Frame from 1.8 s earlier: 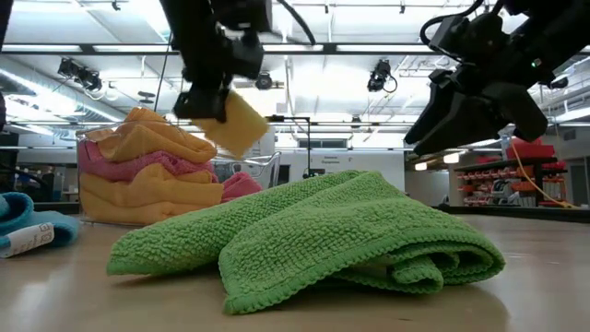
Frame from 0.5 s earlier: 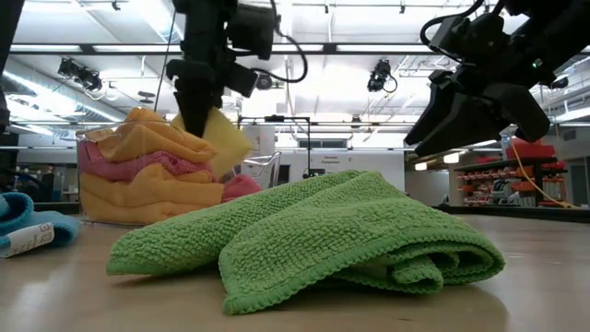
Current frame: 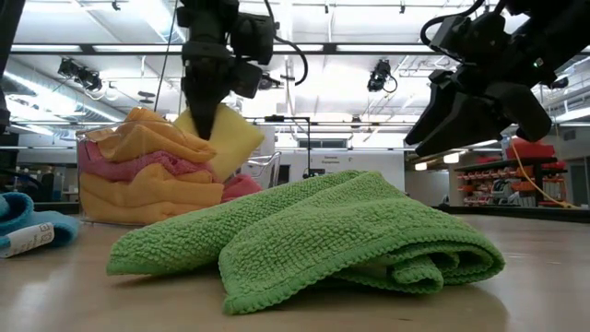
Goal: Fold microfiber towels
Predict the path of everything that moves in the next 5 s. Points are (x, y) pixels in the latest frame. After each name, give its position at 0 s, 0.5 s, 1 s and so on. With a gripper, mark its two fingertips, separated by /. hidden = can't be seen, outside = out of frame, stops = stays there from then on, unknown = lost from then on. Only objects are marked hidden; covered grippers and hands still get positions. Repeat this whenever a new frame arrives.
yellow microfiber towel: (218, 143) (216, 150) (214, 157) (219, 172) (220, 168) (221, 168) (222, 170) (220, 178) stops
clear plastic bin of folded towels: (176, 178) (171, 177) (167, 176) stops
robot's left gripper: (207, 142)/(207, 140) (191, 162)/(191, 160) (192, 158)/(192, 156) (201, 176)/(201, 174) (211, 167)/(211, 156) (229, 125)/(228, 118) (210, 164)/(209, 164) (214, 195)/(214, 196) (231, 153)/(231, 153) (249, 120)/(247, 114) (105, 160)/(87, 153)
robot's right gripper: (418, 154)/(408, 143) (418, 154)/(408, 143) (417, 153)/(407, 142) (417, 153)/(407, 142) (417, 152)/(407, 141) (417, 152)/(407, 141) (417, 152)/(407, 142) (417, 152)/(407, 142) (425, 156)/(410, 147) (448, 169)/(422, 167) (447, 166)/(422, 165)

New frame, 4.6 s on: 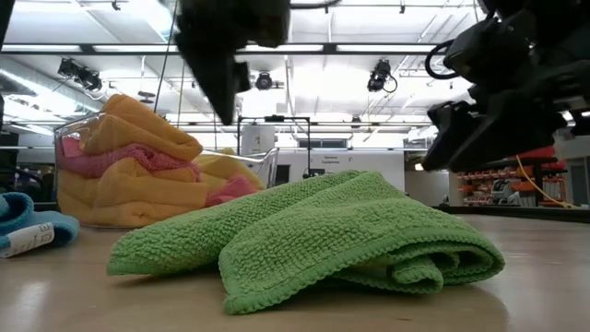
blue microfiber towel: (29, 226) (32, 227) (34, 227) (56, 192) (140, 137) (272, 135) (354, 130) (354, 134) (347, 148) (343, 148) (343, 143)
robot's left gripper: (235, 125)/(232, 118) (79, 166)/(54, 160) (35, 211)/outside (46, 176)/(43, 176) outside outside (349, 21)/(349, 21) (355, 54)/(355, 54) (357, 71)/(357, 71) (358, 70)/(358, 70) (360, 68)/(360, 68)
robot's right gripper: (449, 169)/(424, 168) (445, 165)/(421, 165) (443, 163)/(420, 163) (442, 163)/(420, 163) (442, 163)/(420, 163) (427, 164)/(412, 161) (430, 139)/(423, 133) (428, 139)/(420, 134) (408, 117)/(401, 112) (383, 130)/(383, 123) (380, 134)/(380, 134)

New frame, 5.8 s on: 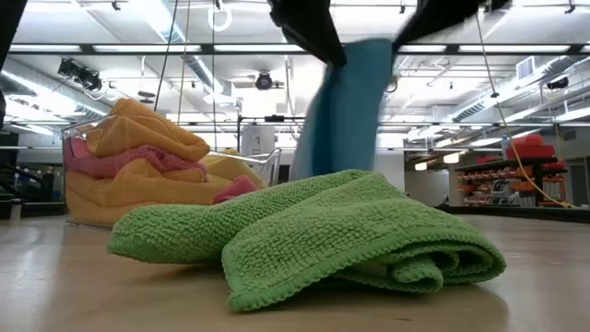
blue microfiber towel: (344, 132) (388, 122) (407, 92) (383, 98) (386, 101) (395, 96) (400, 107) (399, 173) (431, 210) (438, 218) (438, 218)
robot's left gripper: (344, 69)/(346, 66) (339, 65)/(341, 64) (350, 1)/outside (360, 47)/(365, 47) (349, 109)/(360, 116) (336, 90)/(340, 95) (323, 83)/(325, 86) (303, 85)/(303, 86) (301, 90)/(302, 91) (322, 137)/(322, 142) (352, 157)/(353, 161)
robot's right gripper: (393, 54)/(393, 54) outside outside outside outside outside outside (468, 87)/(460, 90) (535, 108)/(485, 113) (494, 207)/(465, 198) (460, 151)/(444, 149)

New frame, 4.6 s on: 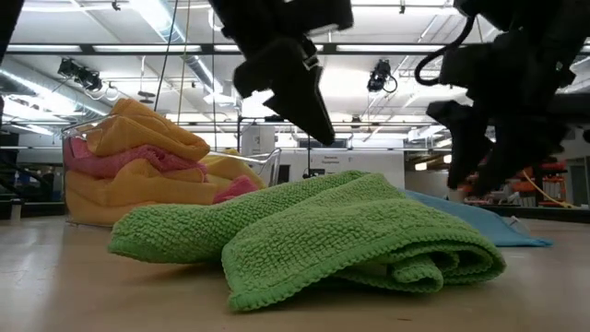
blue microfiber towel: (438, 218) (438, 218) (438, 218) (414, 208) (353, 183) (303, 168) (354, 196) (396, 216) (424, 229) stops
robot's left gripper: (333, 138)/(332, 143) (355, 167)/(356, 170) (350, 206)/(347, 215) (345, 210)/(345, 211) (286, 129)/(285, 128) (200, 96)/(197, 93) (226, 109)/(215, 101) (258, 113)/(250, 107) (303, 106)/(294, 100) (297, 193)/(283, 200) (301, 198)/(296, 201)
robot's right gripper: (479, 197)/(454, 189) (458, 146)/(444, 144) (458, 142)/(445, 141) (458, 145)/(444, 144) (452, 158)/(439, 156) (422, 199)/(416, 195) (420, 225)/(420, 223) (418, 177)/(420, 175) (459, 183)/(451, 183) (542, 186)/(514, 188) (573, 193)/(539, 194)

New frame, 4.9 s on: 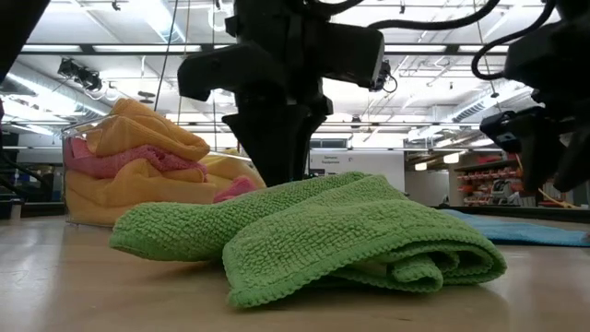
blue microfiber towel: (424, 229) (432, 229) (439, 228) (431, 198) (449, 146) (459, 163) (467, 198) (466, 208) (462, 218) stops
robot's left gripper: (297, 198)/(289, 203) (301, 198)/(300, 199) (302, 198)/(301, 199) (336, 148)/(336, 148) (356, 43)/(356, 42) (357, 96)/(357, 96) (350, 151)/(350, 151) (342, 165)/(342, 165) (337, 185)/(339, 189) (353, 176)/(353, 173) (382, 190)/(383, 193)
robot's right gripper: (557, 188)/(526, 189) outside outside outside outside outside (585, 162)/(584, 162) (544, 171)/(544, 171) (543, 177)/(531, 172) (547, 163)/(520, 161) outside/(570, 213)

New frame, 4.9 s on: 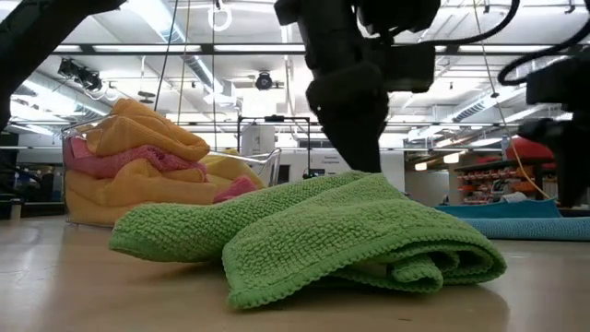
blue microfiber towel: (461, 220) (466, 221) (469, 222) (469, 224) (466, 227) (464, 226) (464, 226) (465, 226) (472, 225) (479, 221) (483, 208)
robot's left gripper: (382, 188)/(383, 190) (370, 220)/(373, 225) (370, 219)/(371, 223) (371, 195)/(371, 197) (359, 221)/(359, 223) (357, 201)/(357, 203) (352, 202)/(350, 204) (350, 203)/(348, 205) (374, 201)/(373, 202) (381, 162)/(380, 163) (384, 136)/(384, 136)
robot's right gripper: outside/(568, 204) outside/(588, 231) outside/(555, 223) (558, 209)/(533, 202) (576, 232)/(552, 223) (530, 210)/(507, 205) outside/(562, 210) outside/(581, 238) outside outside (558, 162)/(557, 162)

